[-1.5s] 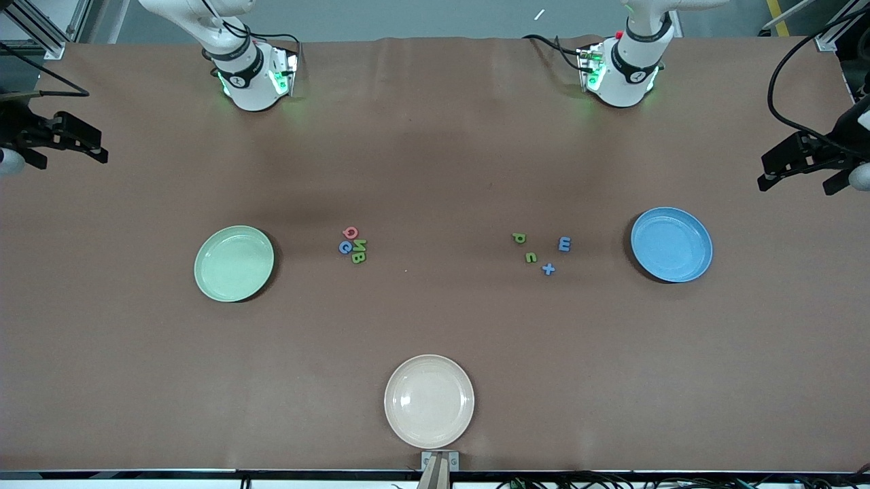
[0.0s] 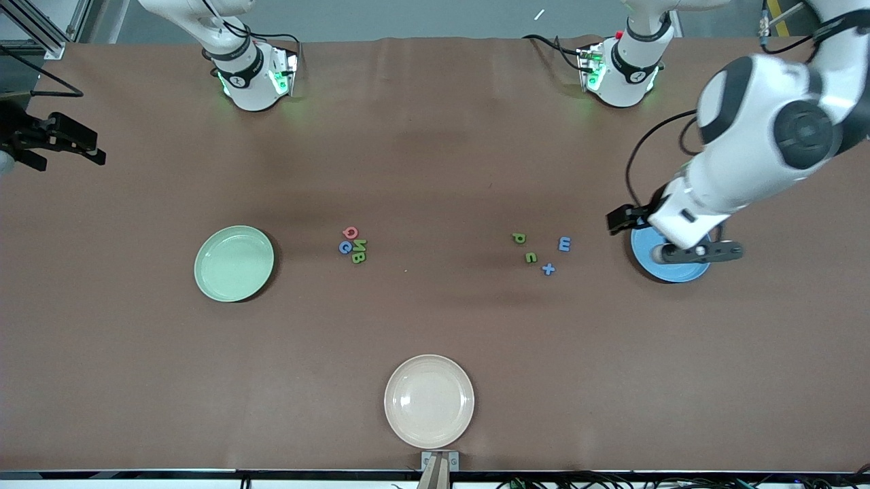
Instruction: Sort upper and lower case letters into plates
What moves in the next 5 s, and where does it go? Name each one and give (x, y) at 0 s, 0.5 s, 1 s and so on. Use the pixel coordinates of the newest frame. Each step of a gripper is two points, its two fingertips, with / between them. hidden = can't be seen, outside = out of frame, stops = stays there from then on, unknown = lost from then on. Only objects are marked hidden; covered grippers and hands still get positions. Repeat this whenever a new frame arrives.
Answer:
robot's left gripper: (613, 231)/(658, 229) (569, 248)/(610, 245) (545, 257)/(581, 255) (545, 248)/(577, 247) (548, 244)/(572, 245) (553, 245)/(569, 246) (555, 247)/(565, 247) (578, 254)/(589, 253) (640, 247)/(652, 247) (677, 242)/(688, 243) (688, 243)/(699, 244)
robot's right gripper: (54, 168)/(107, 162) (46, 168)/(99, 163) (46, 168)/(99, 163) (39, 168)/(93, 163) (49, 200)/(99, 199) (98, 226)/(143, 223) (227, 240)/(269, 240) (308, 259)/(348, 258) (328, 265)/(363, 262) (339, 268)/(373, 265) (344, 265)/(376, 262)

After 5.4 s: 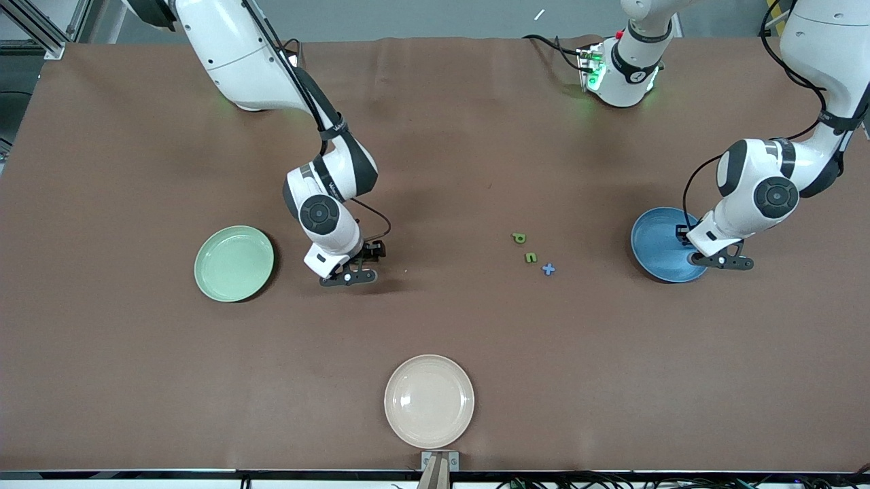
robot's left gripper: (685, 243)/(696, 244) (669, 248)/(703, 254) (621, 262)/(659, 260) (562, 271)/(594, 256) (547, 277)/(576, 260) (538, 275)/(566, 259) (540, 274)/(554, 266) (545, 275)/(553, 271) (580, 273)/(589, 269) (640, 252)/(650, 250) (661, 239)/(672, 238)
robot's right gripper: (346, 263)/(376, 259) (350, 261)/(373, 258) (349, 261)/(363, 259) (299, 258)/(312, 255) (247, 254)/(260, 250) (231, 251)/(243, 248) (229, 250)/(243, 247) (224, 247)/(258, 242) (274, 239)/(310, 242) (304, 242)/(338, 248) (318, 249)/(350, 256)

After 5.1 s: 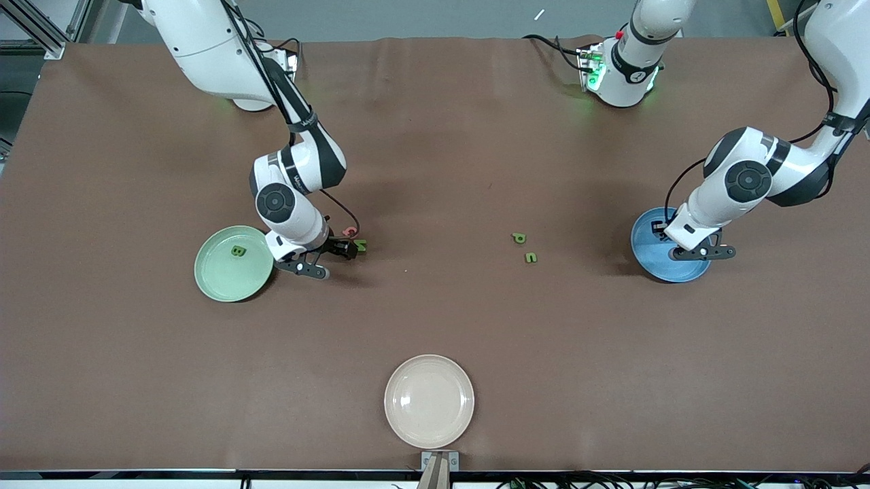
robot's left gripper: (662, 238)/(673, 238) (670, 238)/(680, 238) (668, 239)/(684, 239) (636, 240)/(673, 241) (573, 248)/(609, 243) (526, 255)/(559, 245) (519, 260)/(545, 251) (524, 259)/(538, 255) (527, 259)/(536, 256) (550, 267)/(559, 263) (608, 251)/(619, 249)
robot's right gripper: (318, 250)/(350, 257) (322, 248)/(352, 256) (326, 245)/(356, 253) (330, 246)/(350, 251) (331, 247)/(345, 250) (302, 251)/(316, 254) (243, 257)/(259, 258) (237, 260)/(252, 261) (232, 260)/(258, 262) (233, 257)/(267, 260) (295, 243)/(328, 251)

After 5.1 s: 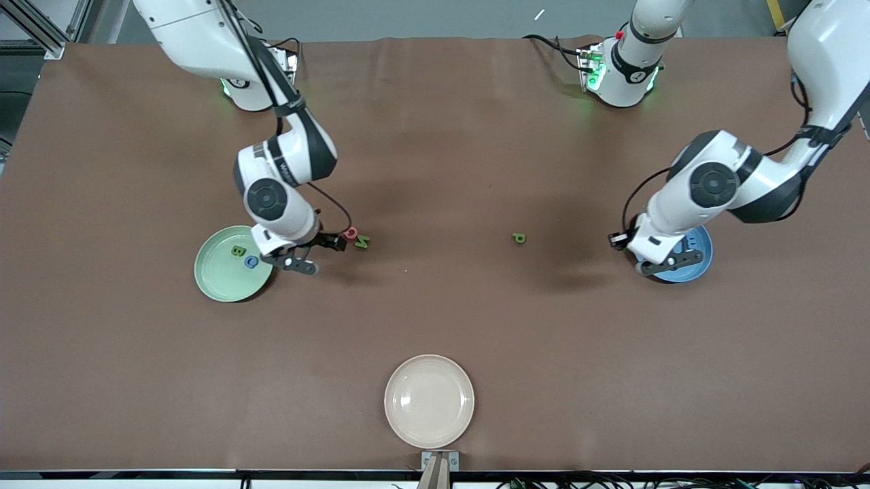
robot's left gripper: (619, 247)/(629, 245) (654, 237)/(664, 236) (656, 240)/(666, 239) (656, 237)/(666, 236) (648, 238)/(673, 237) (610, 240)/(647, 242) (527, 233)/(563, 235) (505, 238)/(539, 239) (506, 240)/(533, 240) (507, 239)/(527, 239) (509, 240)/(522, 240)
robot's right gripper: (304, 239)/(337, 248) (314, 234)/(346, 243) (325, 231)/(356, 241) (332, 227)/(363, 237) (323, 234)/(354, 243) (322, 238)/(353, 247) (325, 239)/(353, 247) (328, 239)/(352, 246) (331, 241)/(346, 245) (314, 248)/(329, 252) (257, 257)/(273, 259)

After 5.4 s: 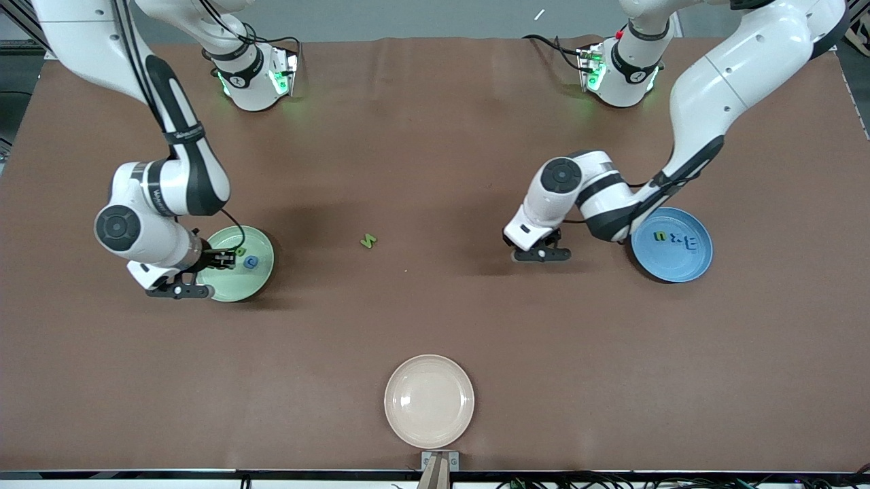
green uppercase N: (368, 240) (368, 240) (368, 240) (368, 240) (368, 240) (368, 240) (368, 241) (366, 241) (364, 242) (347, 245) hidden
robot's left gripper: (518, 249)/(531, 248) (577, 263)/(591, 263) (640, 260)/(654, 260) (670, 259)/(684, 261) (670, 258)/(684, 260) (668, 259)/(681, 260) (665, 262)/(701, 266) (665, 263)/(702, 268) (667, 263)/(704, 268) (683, 254)/(720, 259) (700, 246)/(739, 250)
robot's right gripper: (214, 267)/(231, 267) (219, 276)/(235, 276) (216, 277)/(240, 277) (237, 268)/(270, 270) (313, 243)/(346, 254) (345, 232)/(372, 250) (354, 228)/(380, 246) (359, 231)/(378, 244) (366, 236)/(375, 242) (349, 240)/(359, 246) (282, 244)/(294, 249)

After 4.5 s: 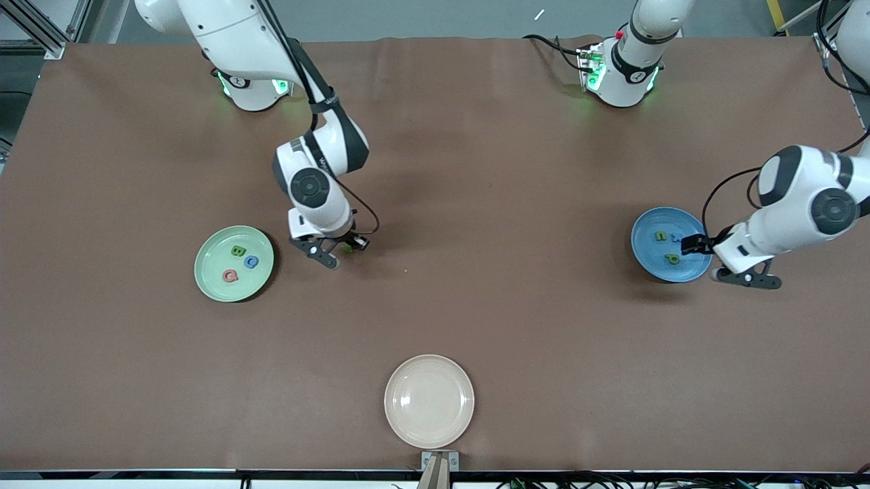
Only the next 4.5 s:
green uppercase N: (345, 246) hidden hidden hidden (240, 242) (245, 243) stops
robot's left gripper: (684, 253)/(721, 258) (701, 246)/(740, 250) (710, 244)/(753, 247) (738, 224)/(787, 228) (755, 222)/(809, 224) (763, 217)/(818, 217) (770, 194)/(826, 194) (771, 193)/(827, 193) (774, 193)/(831, 193) (781, 187)/(840, 187)
robot's right gripper: (346, 240)/(356, 246) (277, 245)/(289, 249) (235, 247)/(248, 249) (237, 241)/(250, 244) (241, 238)/(254, 240) (245, 238)/(258, 241) (243, 238)/(261, 241) (224, 239)/(259, 243) (159, 248)/(200, 249) (79, 262)/(128, 259)

